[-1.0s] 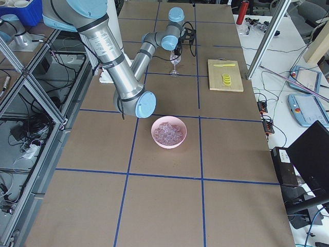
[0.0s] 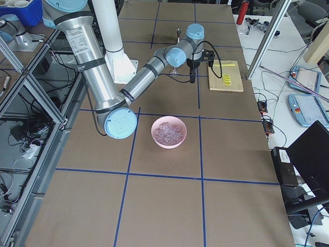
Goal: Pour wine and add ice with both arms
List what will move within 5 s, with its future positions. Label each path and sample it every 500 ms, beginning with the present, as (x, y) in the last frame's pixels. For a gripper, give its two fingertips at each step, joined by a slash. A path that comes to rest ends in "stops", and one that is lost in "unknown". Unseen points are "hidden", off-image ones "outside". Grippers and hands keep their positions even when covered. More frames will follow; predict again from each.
robot's right gripper: (192, 75)/(192, 88) (190, 109)/(193, 122) (189, 135)/(192, 151) (188, 153)/(191, 171) (186, 162)/(188, 180) stops

